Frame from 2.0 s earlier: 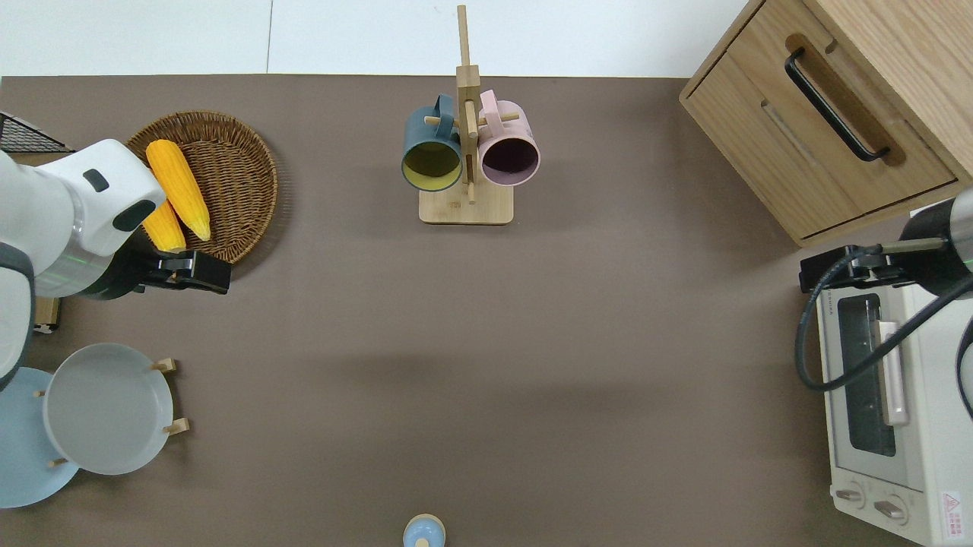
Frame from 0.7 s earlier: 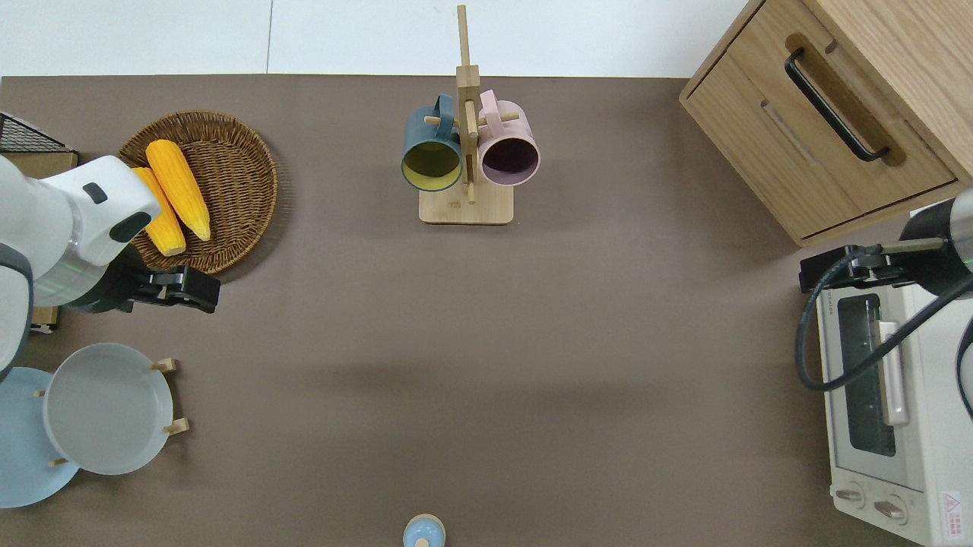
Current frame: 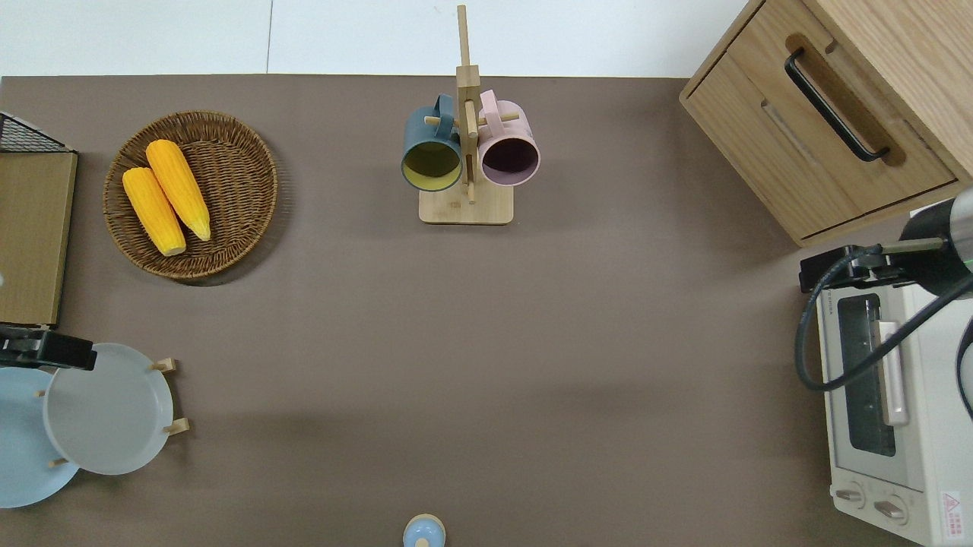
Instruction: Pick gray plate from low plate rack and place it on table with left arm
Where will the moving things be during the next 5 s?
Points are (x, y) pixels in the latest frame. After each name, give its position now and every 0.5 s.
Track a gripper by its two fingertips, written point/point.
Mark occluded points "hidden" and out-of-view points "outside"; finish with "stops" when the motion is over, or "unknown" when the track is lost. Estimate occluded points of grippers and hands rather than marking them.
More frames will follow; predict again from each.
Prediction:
gray plate: (108, 409) (108, 409) (108, 409) (108, 409) (108, 409) (108, 409) (108, 409) (103, 413) (90, 411) (110, 410) (153, 411)
left gripper: (96, 356)/(91, 366) (76, 385)/(71, 396) (92, 394)/(88, 406) (106, 399)/(103, 411) (108, 402)/(105, 414) (104, 403)/(100, 414) (99, 404)/(96, 415) (94, 405)/(91, 417) (80, 399)/(77, 412) (93, 398)/(91, 411) (128, 404)/(126, 415)

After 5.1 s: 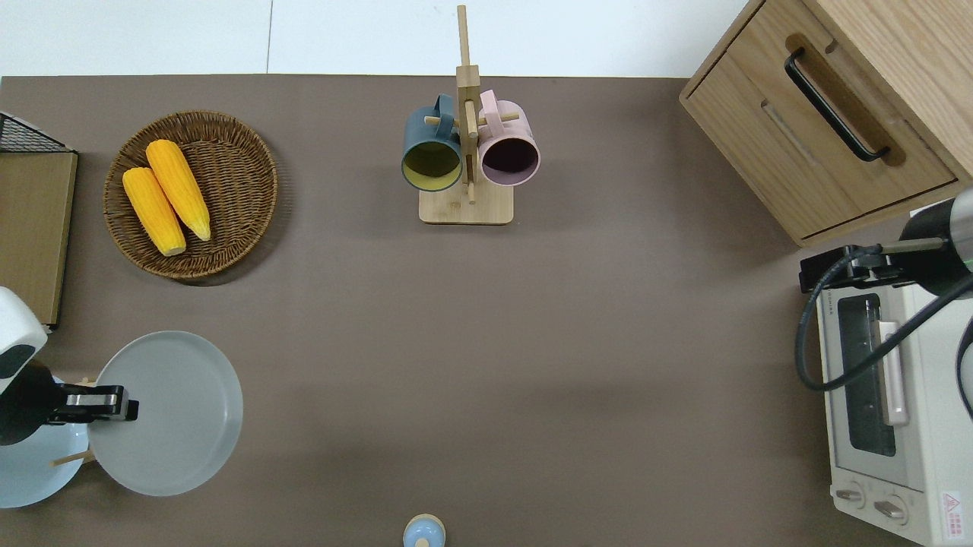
gray plate: (164, 412) (204, 411) (243, 410) (278, 409) (290, 413) (300, 416) (306, 414) (312, 413) stops
left gripper: (137, 406)/(135, 416) (178, 404)/(176, 414) (218, 402)/(217, 412) (253, 402)/(252, 411) (266, 406)/(265, 415) (277, 408)/(276, 417) (283, 407)/(281, 416) (287, 405)/(285, 414) (271, 385)/(269, 394) (239, 352)/(239, 362) (201, 321)/(201, 332)

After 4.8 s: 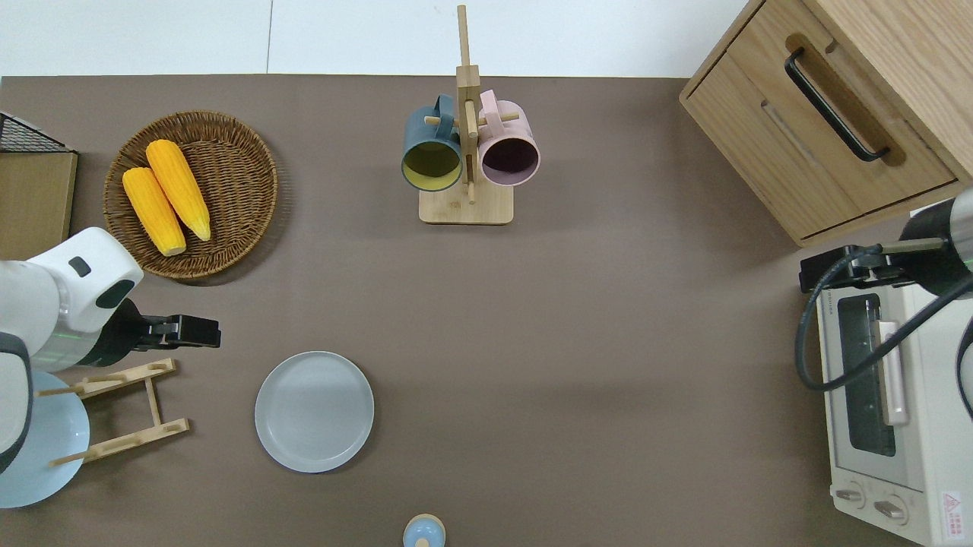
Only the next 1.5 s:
left gripper: (219, 333)/(219, 343) (184, 308)/(184, 320) stops

